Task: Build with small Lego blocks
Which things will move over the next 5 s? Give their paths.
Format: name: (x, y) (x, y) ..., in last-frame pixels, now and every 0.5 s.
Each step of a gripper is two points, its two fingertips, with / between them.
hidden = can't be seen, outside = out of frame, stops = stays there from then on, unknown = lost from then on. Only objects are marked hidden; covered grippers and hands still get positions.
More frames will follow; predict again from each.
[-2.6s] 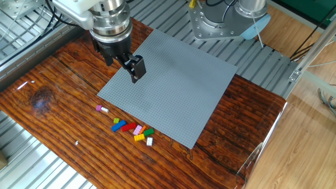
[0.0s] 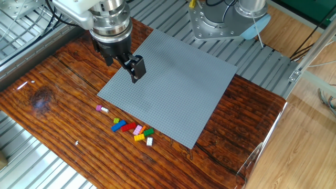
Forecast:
gripper: (136, 79)/(113, 64) (136, 79)/(113, 64) (136, 79)/(113, 64) (125, 76)/(124, 76) (124, 79)/(123, 78) (124, 80)/(124, 80) (124, 81)/(123, 81) (122, 87)/(121, 87) (124, 91)/(123, 91) (128, 94)/(127, 93) (131, 97)/(131, 97)

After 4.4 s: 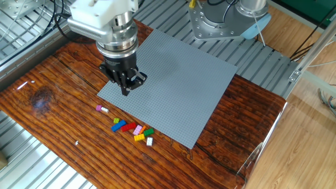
gripper: (128, 93)/(127, 93) (131, 97)/(130, 97) (131, 99)/(131, 98) (133, 100)/(132, 99) (133, 98)/(132, 98) (139, 89)/(139, 89) (140, 96)/(137, 95) (142, 119)/(137, 117) (144, 132)/(136, 129) (150, 143)/(142, 140) (155, 144)/(146, 141)

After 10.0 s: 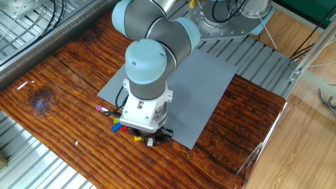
white Lego brick: (150, 142) (150, 142) (150, 142) (150, 142) (151, 142) (152, 132) (153, 116) (153, 109) (153, 107) (154, 109) (153, 112)
gripper: (157, 144)/(148, 141) (157, 144)/(148, 142) (157, 144)/(148, 142) (157, 144)/(149, 142) (156, 144)/(150, 142) (155, 139)/(153, 139) (155, 119)/(155, 118) (154, 110)/(154, 110) (155, 107)/(155, 107) (156, 110)/(156, 110) (154, 113)/(154, 113)

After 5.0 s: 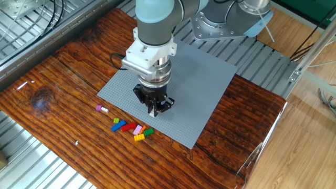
white Lego brick: (153, 112) (150, 109) (148, 107) (147, 106) (147, 107) stops
gripper: (155, 113)/(155, 113) (150, 111)/(150, 111) (148, 108)/(148, 108) (150, 105)/(149, 105) (151, 106)/(150, 106) (149, 108)/(149, 108) stops

